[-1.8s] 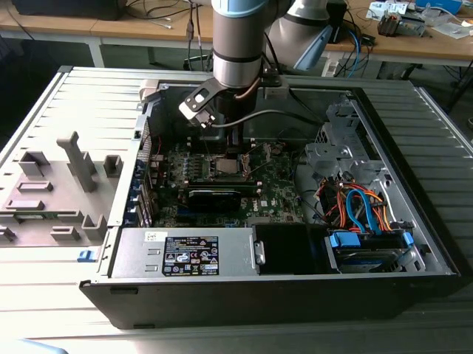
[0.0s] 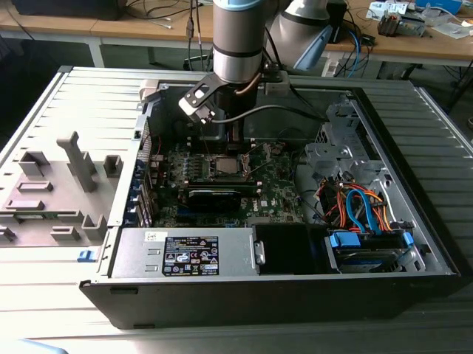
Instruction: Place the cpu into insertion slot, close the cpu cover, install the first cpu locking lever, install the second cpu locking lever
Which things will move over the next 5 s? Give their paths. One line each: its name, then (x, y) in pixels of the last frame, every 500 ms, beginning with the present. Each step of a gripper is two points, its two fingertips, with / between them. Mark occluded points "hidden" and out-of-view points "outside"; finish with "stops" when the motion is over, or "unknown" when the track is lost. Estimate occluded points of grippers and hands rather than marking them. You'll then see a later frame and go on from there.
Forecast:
gripper: (232, 156)/(232, 156) (233, 155)/(233, 155) (233, 154)/(233, 154) (233, 153)/(233, 152) (233, 152)/(233, 152) (233, 152)/(233, 151) (233, 151)/(233, 151) (233, 150)/(233, 150) (233, 149)/(233, 148) stops

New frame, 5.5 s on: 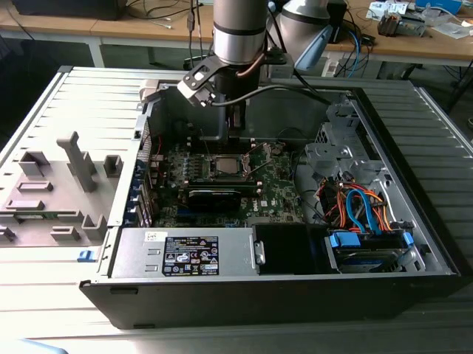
gripper: (233, 145)/(233, 145) (233, 143)/(233, 143) (234, 143)/(233, 142) (234, 143)/(234, 143) (235, 143)/(235, 143) (237, 143)/(237, 143) (240, 143)/(240, 143) (242, 143)/(242, 143) (244, 143)/(244, 143) stops

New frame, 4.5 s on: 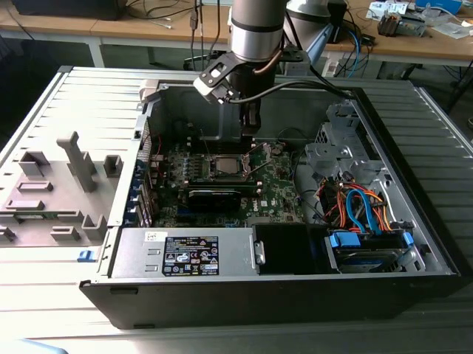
gripper: (246, 143)/(246, 143) (247, 143)/(247, 143) (248, 143)/(248, 143) (249, 143)/(249, 143) (250, 143)/(250, 143) (252, 143)/(252, 143) (255, 143)/(255, 143) stops

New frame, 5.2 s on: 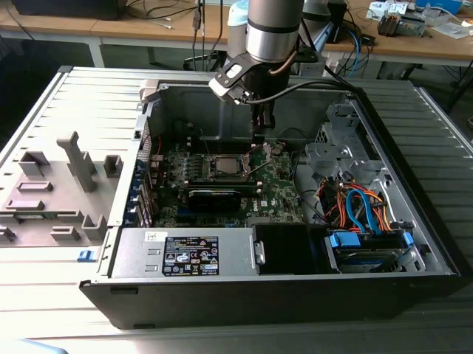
gripper: (258, 143)/(258, 143) (258, 143)/(258, 143) (259, 143)/(259, 143) (260, 143)/(260, 143) (261, 143)/(261, 143) (262, 143)/(262, 143) (263, 143)/(263, 143) (265, 143)/(265, 143) (266, 143)/(266, 143) (268, 143)/(268, 143) (270, 143)/(270, 143)

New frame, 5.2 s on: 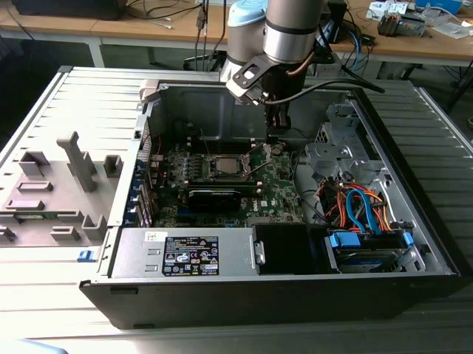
gripper: (271, 143)/(271, 143) (272, 144)/(272, 143) (274, 144)/(274, 144) (276, 144)/(275, 144) (277, 144)/(276, 144) (278, 144)/(278, 144) (279, 144)/(279, 144) stops

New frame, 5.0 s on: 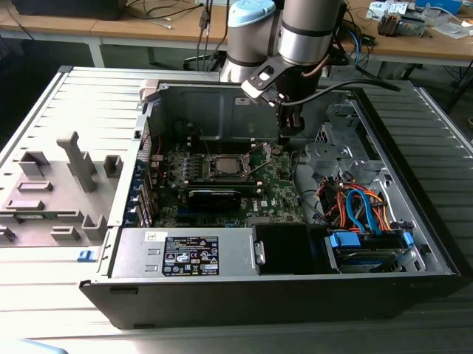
gripper: (282, 144)/(282, 144) (283, 144)/(283, 144) (284, 144)/(284, 144) (285, 144)/(285, 144) (286, 144)/(286, 144) (287, 144)/(287, 144) (288, 144)/(288, 144) (290, 144)/(290, 144) (292, 144)/(291, 144) stops

